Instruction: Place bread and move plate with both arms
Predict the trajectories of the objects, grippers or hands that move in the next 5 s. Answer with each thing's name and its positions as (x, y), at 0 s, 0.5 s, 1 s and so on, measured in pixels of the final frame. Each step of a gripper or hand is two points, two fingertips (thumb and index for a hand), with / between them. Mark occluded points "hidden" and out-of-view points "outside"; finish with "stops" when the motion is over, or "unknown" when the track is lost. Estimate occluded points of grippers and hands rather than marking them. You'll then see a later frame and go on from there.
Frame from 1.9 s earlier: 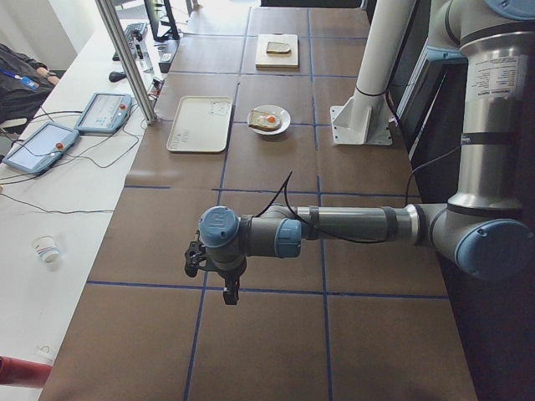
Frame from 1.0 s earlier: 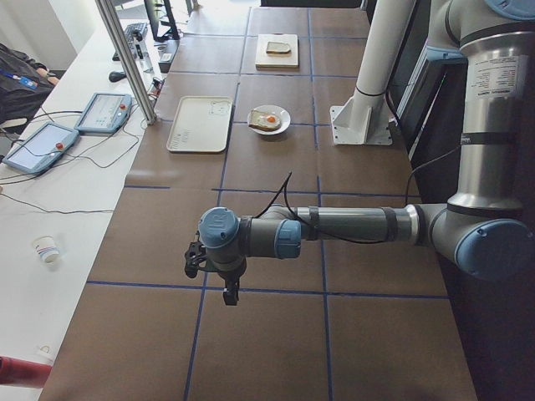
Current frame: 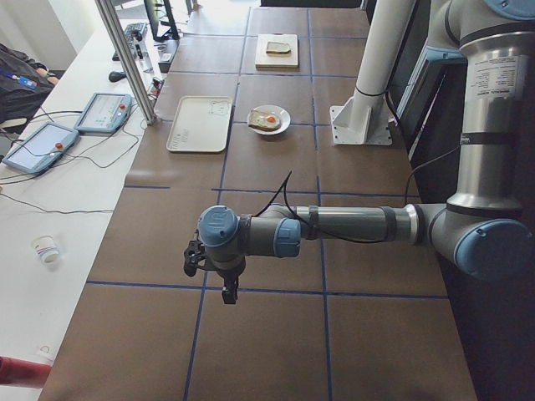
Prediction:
robot's right gripper: (266, 5)/outside (263, 7)/(264, 1) (265, 21)/(266, 16) (270, 34)/(272, 30) (274, 41)/(275, 36) (276, 45)/(277, 42) (278, 46)/(279, 42) (279, 47)/(280, 43) (279, 47)/(280, 44) (279, 46)/(279, 46) (275, 43)/(275, 42)

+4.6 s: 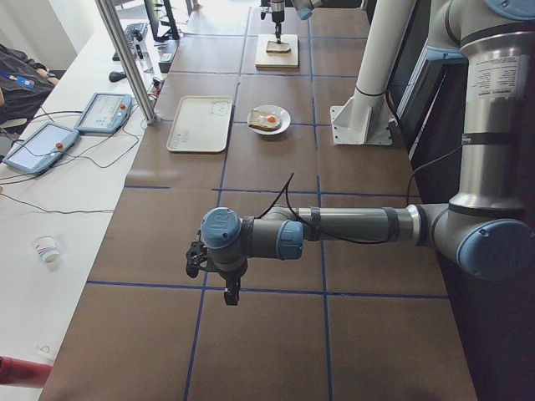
plain bread slice: (278, 48) (268, 42) (258, 36) (249, 37) (245, 61) (262, 94) (270, 113) stops
robot's left gripper: (237, 299)/(240, 269) (236, 298)/(240, 268) (237, 295)/(240, 265) (237, 294)/(240, 264) (237, 294)/(240, 264) (236, 293)/(239, 263) (236, 294)/(240, 263) (237, 294)/(240, 264) (233, 287)/(238, 257) (223, 246)/(229, 218) (228, 203)/(229, 177)
robot's right gripper: (279, 46)/(279, 46) (275, 42)/(275, 41) (267, 32)/(267, 32) (250, 30)/(250, 30) (250, 60)/(250, 60) (271, 98)/(271, 98) (274, 109)/(274, 109) (274, 111)/(274, 111) (265, 105)/(267, 104) (251, 83)/(253, 78) (247, 54)/(247, 45)

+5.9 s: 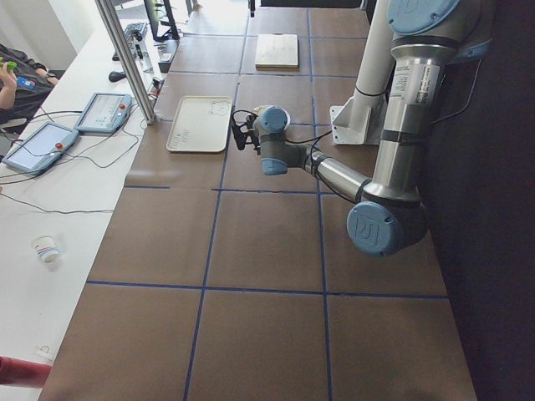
plain bread slice: (270, 116) (270, 116) (270, 116) (270, 116) (270, 116) (270, 116) (269, 115) (268, 114) (259, 105) (249, 94) (236, 89)
white round plate: (269, 119) (269, 119) (269, 119) (269, 119) (269, 119) (269, 119) (268, 118) (267, 117) (259, 109) (251, 100) (238, 96)
toast with fried egg: hidden hidden (265, 120) (265, 120) (265, 120) (265, 120) (264, 119) (263, 119) (255, 111) (246, 103) (233, 99)
robot's left gripper: (257, 148)/(250, 129) (265, 138)/(259, 124) (272, 137)/(267, 125) (275, 136)/(271, 126) (276, 135)/(272, 126) (276, 134)/(273, 127) (276, 134)/(273, 128) (275, 130)/(274, 127) (272, 119)/(271, 118) (263, 109)/(263, 108) (245, 103)/(245, 102)

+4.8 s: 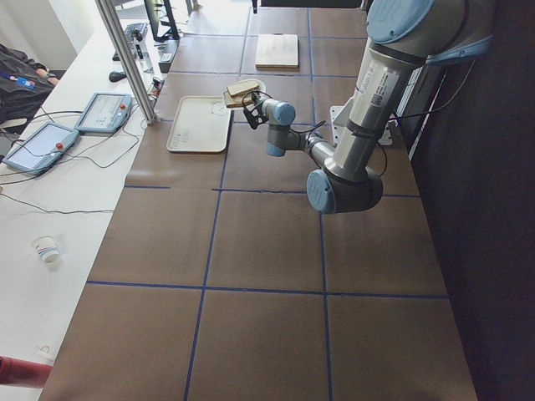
plain bread slice: (242, 87) (223, 94) (203, 102) (194, 107) (195, 110) stops
white round plate: (245, 94) (226, 101) (207, 108) (197, 114) (197, 118) stops
toast with fried egg: (240, 97) (221, 104) (202, 112) (193, 117) (193, 120) stops
robot's left gripper: (253, 103)/(253, 102) (224, 109)/(223, 108) (209, 115)/(209, 114) (209, 118)/(208, 118) (212, 125)/(205, 116) (212, 135)/(200, 119) (210, 143)/(202, 124) (205, 163)/(203, 143) (200, 218)/(205, 194) (203, 263)/(212, 235) (230, 295)/(236, 266)
robot's right gripper: (256, 16)/(255, 8) (258, 13)/(257, 5) (259, 12)/(258, 4) (258, 12)/(257, 4) (258, 12)/(257, 4) (258, 11)/(257, 4) (259, 11)/(257, 4) (263, 7)/outside (271, 7)/(270, 0) stops

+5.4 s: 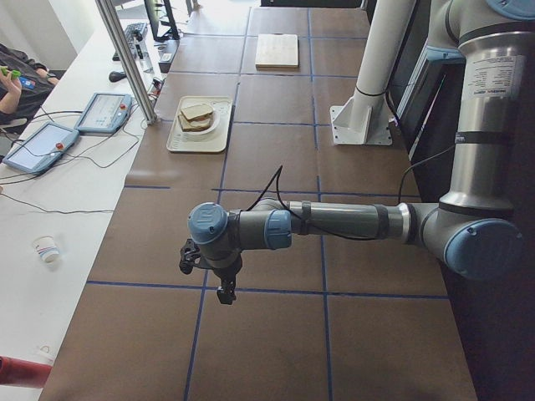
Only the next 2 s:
human hand on the left: (11, 73)/(2, 68) (19, 80)/(9, 75) (26, 87)/(15, 82) (22, 85)/(11, 80) (18, 83)/(8, 78)

